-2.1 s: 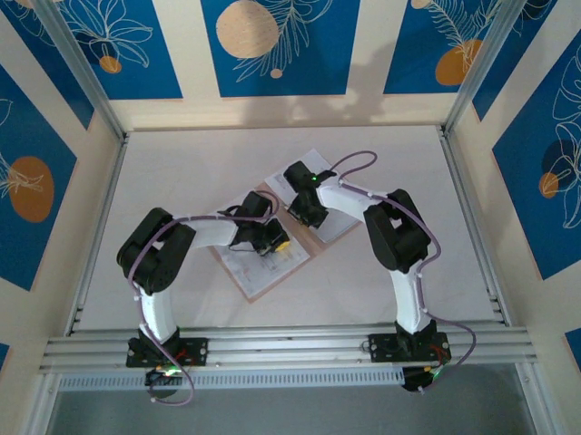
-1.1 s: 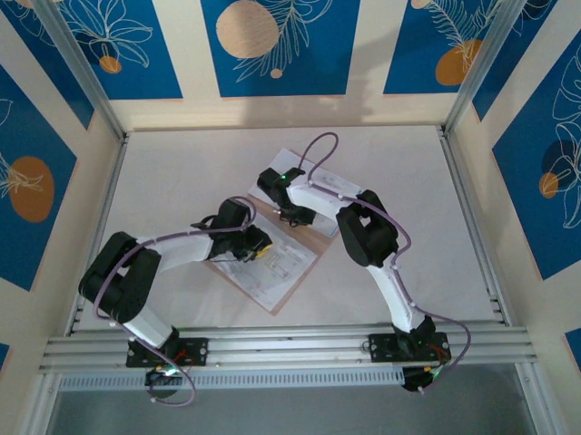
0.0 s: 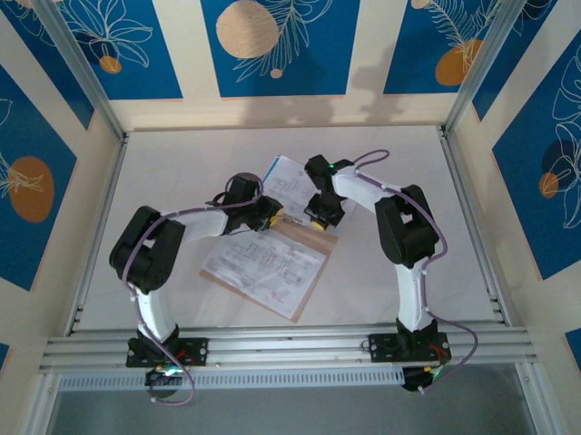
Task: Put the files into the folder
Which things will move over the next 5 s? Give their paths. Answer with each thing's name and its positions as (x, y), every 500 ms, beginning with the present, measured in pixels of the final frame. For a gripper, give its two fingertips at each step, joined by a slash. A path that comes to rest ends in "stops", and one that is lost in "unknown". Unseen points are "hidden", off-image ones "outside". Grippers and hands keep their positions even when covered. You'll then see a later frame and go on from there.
robot's left gripper: (278, 216)/(281, 210) (250, 206)/(254, 199) (254, 182)/(258, 178) (256, 188)/(260, 185) (248, 179)/(253, 175) (269, 203)/(274, 199) (253, 182)/(258, 178) (258, 182)/(262, 179) (258, 185)/(262, 182) (254, 185)/(260, 181) (253, 193)/(259, 189)
robot's right gripper: (319, 226)/(320, 226) (328, 214)/(329, 214) (333, 212)/(334, 213) (332, 211)/(333, 212) (327, 207)/(332, 211) (320, 203)/(326, 208) (323, 210)/(329, 214) (322, 210)/(327, 214) (320, 208)/(325, 212) (316, 202)/(325, 208) (302, 207)/(308, 213)

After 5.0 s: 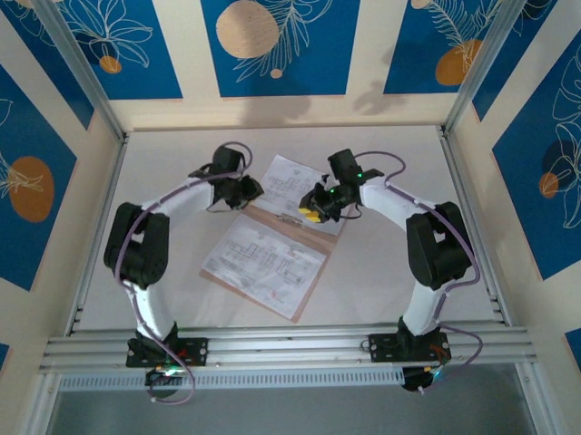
robot's left gripper: (256, 199)/(262, 195) (270, 243)/(274, 240) (269, 248)/(273, 245) (269, 248)/(273, 246) (270, 250)/(274, 247) (271, 256)/(274, 254) (264, 265)/(265, 264) (264, 264)/(266, 263) (283, 257)/(287, 254) (294, 278)/(297, 277) (289, 284)/(291, 284)
robot's right gripper: (300, 210)/(306, 215) (293, 217)/(298, 221) (293, 220)/(297, 223) (293, 220)/(295, 223) (293, 220)/(294, 221) (297, 217)/(297, 218) (302, 221)/(302, 222) (305, 225)/(305, 226) stops

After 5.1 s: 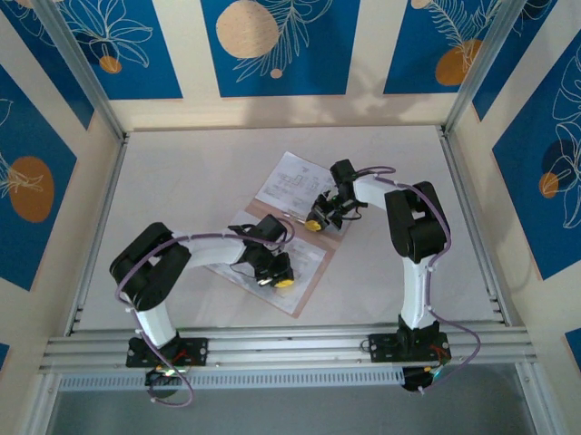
stack of printed papers: (310, 193) (310, 193) (311, 193) (312, 193) (312, 193) (312, 193) (316, 196) (320, 198) stops
robot's left gripper: (289, 284)/(291, 284) (289, 284)/(291, 284) (289, 284)/(291, 284) (289, 284)/(291, 283) (289, 284)/(291, 283) (289, 283)/(291, 282) (274, 280)/(276, 279) (239, 255)/(247, 253) (226, 256)/(239, 248) (216, 266)/(229, 255) (217, 267)/(229, 256)
robot's right gripper: (308, 227)/(309, 227) (309, 226)/(310, 227) (310, 227)/(310, 227) (311, 229)/(311, 230) (310, 231)/(311, 231) (309, 224)/(312, 226) (314, 215)/(316, 216) (301, 231)/(302, 232) (296, 230)/(297, 230) (300, 242)/(301, 242) (301, 243)/(301, 243)

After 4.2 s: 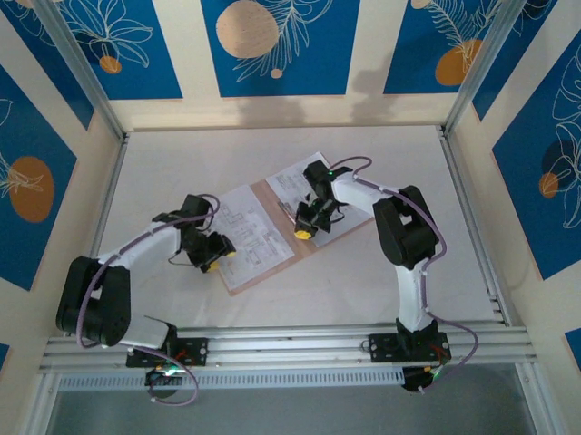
pink folder: (282, 221) (282, 221) (282, 221) (282, 221) (284, 221) (285, 211) (287, 210) (275, 208) (279, 207) (290, 208) (294, 211)
stack of printed papers: (321, 198) (321, 198) (321, 198) (321, 198) (322, 199) (327, 202) (327, 204) (306, 210) (297, 214) stops
robot's left gripper: (219, 264)/(231, 255) (218, 266)/(230, 256) (215, 267)/(228, 257) (216, 268)/(229, 258) (218, 265)/(229, 256) (231, 244)/(239, 237) (237, 232)/(237, 232) (219, 218)/(220, 218) (232, 197)/(235, 197) (289, 195)/(305, 195) (319, 211)/(340, 202)
robot's right gripper: (298, 236)/(299, 236) (301, 242)/(301, 242) (301, 243)/(301, 244) (300, 243)/(301, 244) (301, 243)/(302, 243) (301, 243)/(302, 244) (297, 241)/(301, 244) (313, 213)/(319, 217) (324, 205)/(331, 210) (345, 207)/(351, 212) (357, 211)/(375, 223)

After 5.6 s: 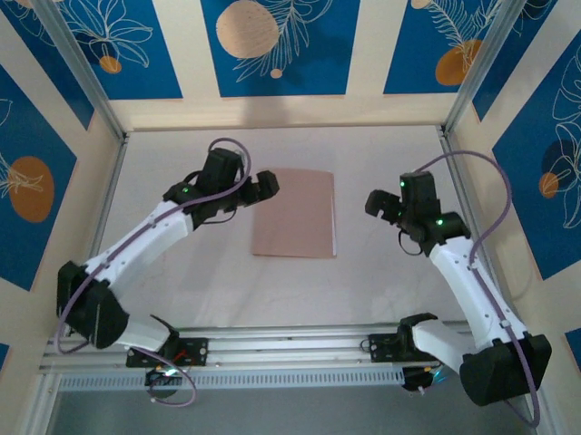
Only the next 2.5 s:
robot's left gripper: (245, 196)/(274, 186) (180, 220)/(215, 212) (164, 224)/(200, 223) (158, 225)/(191, 224) (168, 218)/(200, 218) (166, 205)/(198, 205)
robot's right gripper: (375, 201)/(408, 213) (374, 219)/(404, 222) (370, 206)/(399, 207) stops

